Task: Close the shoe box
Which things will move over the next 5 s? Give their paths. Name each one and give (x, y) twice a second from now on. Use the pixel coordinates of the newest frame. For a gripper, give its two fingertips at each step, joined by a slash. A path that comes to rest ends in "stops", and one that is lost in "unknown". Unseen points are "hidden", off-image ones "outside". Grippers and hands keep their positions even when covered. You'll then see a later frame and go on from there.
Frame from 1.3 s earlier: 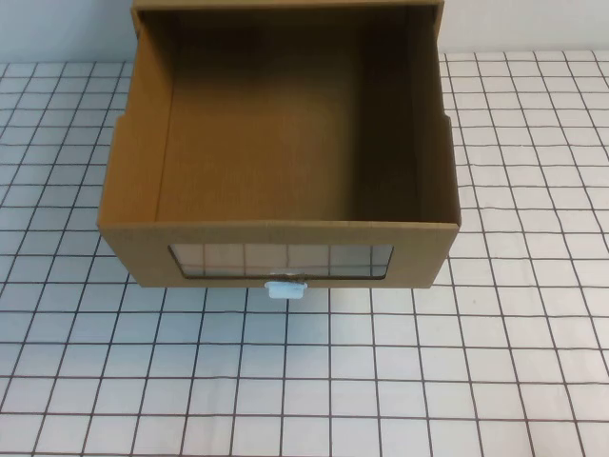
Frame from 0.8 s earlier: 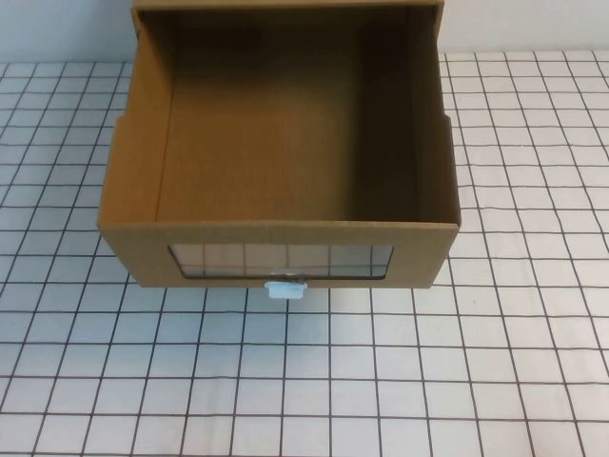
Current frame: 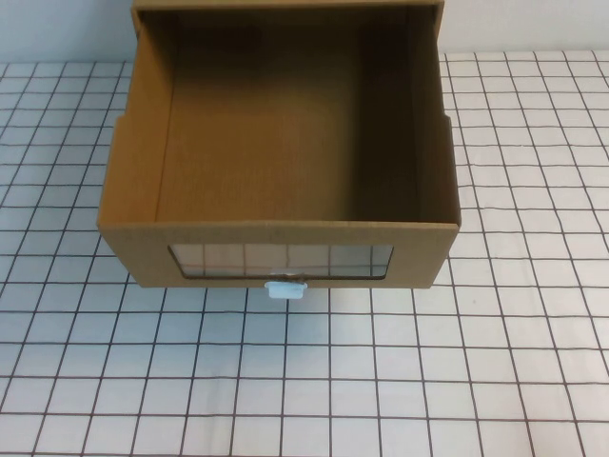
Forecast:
brown cardboard shoe box drawer: (280, 149) (280, 149) (280, 149) (280, 149) (280, 149) (280, 149) (280, 149) (280, 149) (279, 150) (279, 151) (281, 135)
robot's right gripper: outside outside outside outside outside outside outside (489, 260)/(489, 260) (292, 363)/(292, 363) (146, 436)/(146, 436) (167, 319)/(167, 319)

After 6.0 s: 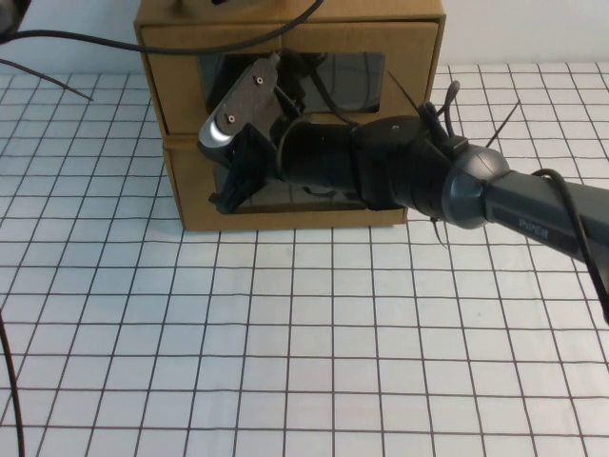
brown cardboard shoe box drawer: (290, 79) (290, 77) (289, 69) stops
robot's left gripper: outside outside outside (19, 63)/(19, 63) outside outside outside outside outside outside outside
robot's right gripper: (209, 147)/(209, 147) (182, 167)/(182, 167) (180, 141)/(180, 141) (302, 68)/(302, 68) (422, 26)/(422, 26) outside outside outside stops

